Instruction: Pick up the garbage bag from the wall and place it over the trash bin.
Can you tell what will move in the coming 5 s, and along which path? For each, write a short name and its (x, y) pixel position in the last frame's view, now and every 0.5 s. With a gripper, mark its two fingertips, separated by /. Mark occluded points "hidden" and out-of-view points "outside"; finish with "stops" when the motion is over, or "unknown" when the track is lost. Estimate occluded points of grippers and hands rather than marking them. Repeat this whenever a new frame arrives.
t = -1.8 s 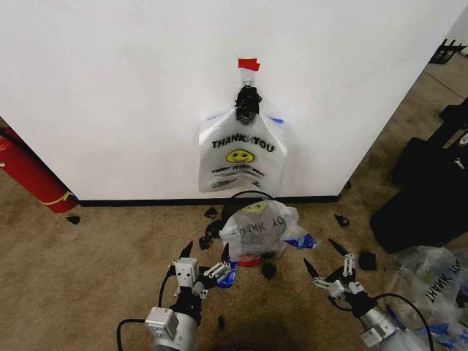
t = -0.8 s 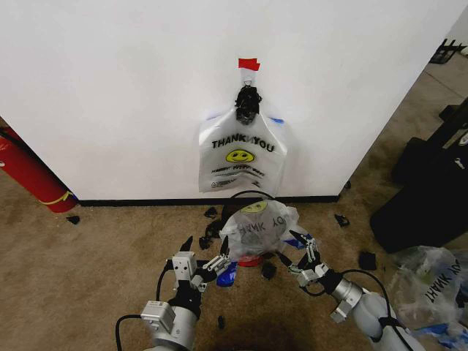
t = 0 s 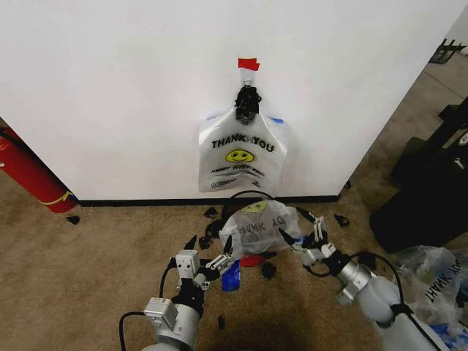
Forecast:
translucent plastic bag with blue handles: (260, 233) (260, 233) (260, 233) (260, 233) (260, 233) (260, 233) (260, 233) (260, 232) (260, 231) (259, 227) (259, 223)
robot's right gripper: (297, 210)/(282, 230) (296, 214)/(282, 237) (297, 238)/(289, 263) (294, 231)/(285, 254) (295, 225)/(285, 248) (291, 232)/(284, 255) (288, 227)/(279, 250) (289, 219)/(279, 241) (289, 206)/(278, 229) (282, 196)/(273, 219) (274, 174)/(266, 197)

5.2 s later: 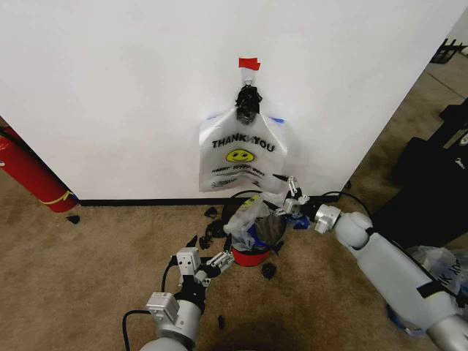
translucent plastic bag with blue handles: (260, 221) (260, 221) (260, 222) (260, 222) (260, 222) (260, 222) (260, 218) (253, 223) (246, 229) stops
black mesh trash bin with red base: (252, 231) (252, 231) (252, 231) (252, 231) (252, 231) (252, 231) (252, 227) (244, 233) (236, 238) (233, 241) (233, 242)
robot's left gripper: (198, 237)/(229, 235) (200, 235)/(232, 233) (204, 217)/(232, 218) (219, 194)/(242, 195) (222, 200)/(241, 201) (226, 202)/(234, 203) (228, 203)/(229, 203) (211, 210)/(212, 210) (204, 222)/(205, 222) (203, 237)/(204, 236) (205, 241)/(206, 240)
robot's right gripper: (273, 178)/(265, 202) (296, 192)/(284, 218) (346, 183)/(316, 205) (446, 241)/(401, 243) (456, 242)/(408, 242) (446, 240)/(400, 241) (439, 239)/(395, 240) (416, 235)/(377, 235) (379, 235)/(350, 231) (360, 235)/(338, 227) (352, 236)/(331, 229)

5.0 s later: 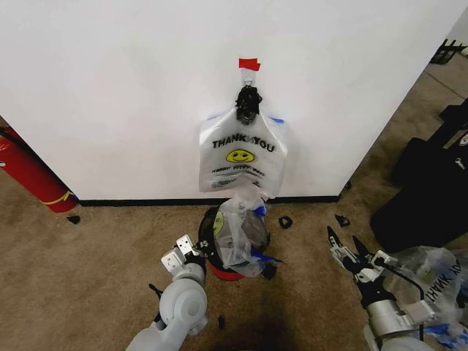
robot's left gripper: (205, 241)/(206, 240) (194, 239)/(209, 233) (190, 223)/(219, 219) (196, 218)/(225, 213) (194, 220)/(223, 216) stops
robot's right gripper: (352, 236)/(331, 229) (336, 223)/(320, 219) (312, 227)/(309, 233) (285, 228)/(285, 233) (276, 225)/(278, 230) (265, 225)/(266, 229) (266, 227)/(267, 229) (272, 231)/(272, 231) (273, 229)/(274, 231) (269, 230)/(270, 233) (267, 229)/(268, 230)

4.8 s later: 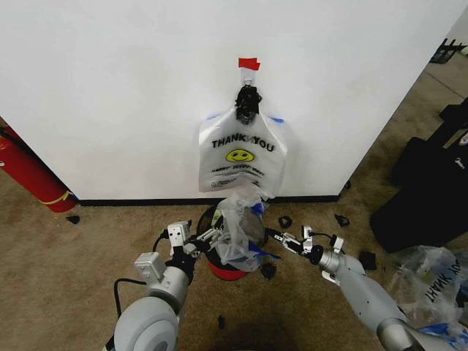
translucent plastic bag with blue handles: (241, 227) (241, 227) (241, 227) (241, 227) (241, 228) (242, 229) (242, 229) (245, 233) stops
robot's left gripper: (193, 222)/(222, 217) (193, 221)/(222, 216) (193, 221)/(221, 216) (194, 222)/(223, 217) (195, 223)/(223, 218) (193, 221)/(222, 216) (193, 222)/(222, 217) (194, 223)/(222, 217) (194, 222)/(222, 217) (206, 220)/(237, 220) (225, 219)/(254, 231)
robot's right gripper: (268, 230)/(268, 231) (267, 230)/(268, 232) (269, 231)/(269, 231) (274, 237)/(274, 237) (273, 232)/(274, 234) (267, 232)/(267, 235) (268, 233)/(268, 233) (272, 241)/(272, 241) (271, 239)/(271, 239) (293, 231)/(288, 239) (349, 207)/(319, 210)

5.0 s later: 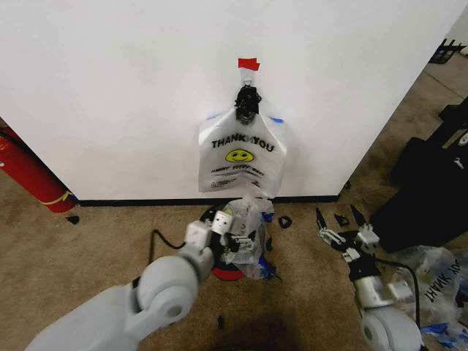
translucent plastic bag with blue handles: (247, 235) (247, 235) (247, 235) (247, 236) (247, 236) (249, 235) (251, 236) (253, 235) (254, 229) (251, 222) (245, 218)
black mesh trash bin with red base: (232, 241) (232, 241) (232, 241) (232, 241) (232, 241) (232, 241) (232, 241) (234, 241) (240, 238) (245, 235) (247, 232)
robot's left gripper: (225, 219)/(254, 231) (243, 221)/(268, 229) (247, 218)/(257, 221) (250, 222)/(250, 222) (256, 222)/(256, 222) (258, 221)/(258, 221) (258, 222)/(259, 222) (257, 221)/(258, 221) (250, 217)/(250, 217) (214, 210)/(214, 210) (195, 216)/(195, 216)
robot's right gripper: (349, 207)/(319, 210) (357, 225)/(325, 227) (342, 223)/(311, 226) (322, 222)/(295, 222) (294, 223)/(270, 226) (278, 225)/(255, 228) (268, 230)/(252, 231) (261, 232)/(257, 232) (261, 228)/(261, 228) (275, 221)/(274, 221) (278, 219)/(277, 219)

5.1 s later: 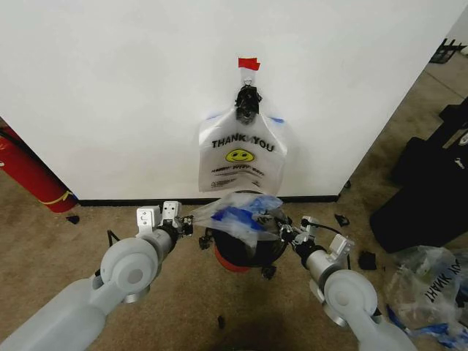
translucent plastic bag with blue handles: (244, 217) (246, 214) (253, 214) (260, 213) (260, 214) (261, 214) (262, 215) (262, 214) (260, 213) (259, 209) (261, 214)
black mesh trash bin with red base: (248, 232) (251, 228) (258, 227) (265, 225) (264, 225) (263, 225) (263, 225) (263, 224) (263, 223) (268, 216) (264, 213)
robot's left gripper: (191, 217)/(192, 217) (198, 228)/(198, 228) (199, 228)/(205, 228) (186, 205)/(210, 207) (228, 209)/(259, 221) (242, 213)/(272, 228) (244, 210)/(271, 223) (247, 215)/(262, 222) (253, 219)/(254, 219) (255, 226)/(255, 226) (247, 260)/(247, 260)
robot's right gripper: (277, 218)/(277, 218) (281, 216)/(281, 216) (284, 216)/(283, 216) (296, 217)/(296, 216) (293, 217)/(293, 217) (293, 218)/(293, 218) (293, 216)/(293, 216) (293, 215)/(293, 215) (293, 214)/(293, 214) (298, 210)/(298, 210) (295, 209)/(295, 209)

